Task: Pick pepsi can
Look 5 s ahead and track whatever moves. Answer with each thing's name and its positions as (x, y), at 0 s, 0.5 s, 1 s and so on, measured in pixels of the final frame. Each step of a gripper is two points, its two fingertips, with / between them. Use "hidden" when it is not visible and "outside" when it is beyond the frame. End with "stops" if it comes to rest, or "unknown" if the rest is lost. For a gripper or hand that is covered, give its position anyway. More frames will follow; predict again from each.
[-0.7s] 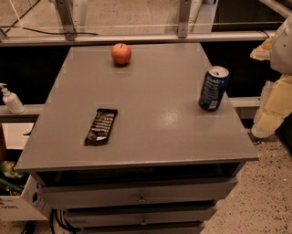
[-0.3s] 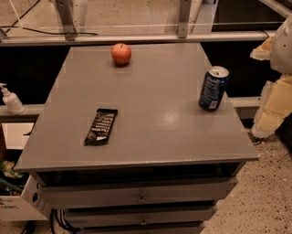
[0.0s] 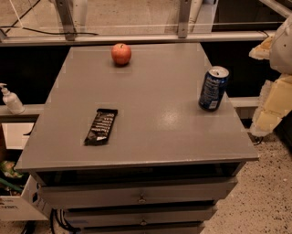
blue Pepsi can: (214, 89) (214, 89) (214, 89) (214, 89) (214, 89) (214, 89) (214, 89) (213, 84) (206, 84) (199, 85) (200, 84)
robot gripper: (255, 133)/(250, 54) (247, 117)/(247, 52) (240, 109)/(244, 51) (234, 106)/(241, 54) (229, 110)/(236, 61) (223, 105)/(230, 63) (216, 101)/(225, 64) (216, 95)/(220, 77) (217, 95)/(218, 87) (218, 99)/(218, 91) (216, 107)/(219, 88)

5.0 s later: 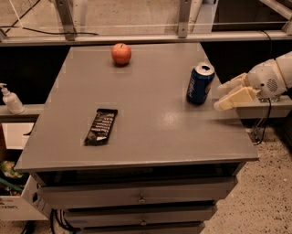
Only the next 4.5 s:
blue Pepsi can: (200, 84) (200, 83) (199, 83) (199, 83) (199, 83) (199, 83) (198, 84) (197, 82) (196, 73) (195, 67)
robot gripper: (216, 107)/(219, 88) (218, 109)/(219, 82) (219, 111)/(219, 76) (217, 110)/(217, 76) (211, 111)/(214, 77) (199, 102)/(202, 72) (190, 93)/(195, 73) (188, 85)/(193, 71) (188, 74)/(193, 61) (186, 67)/(193, 54)

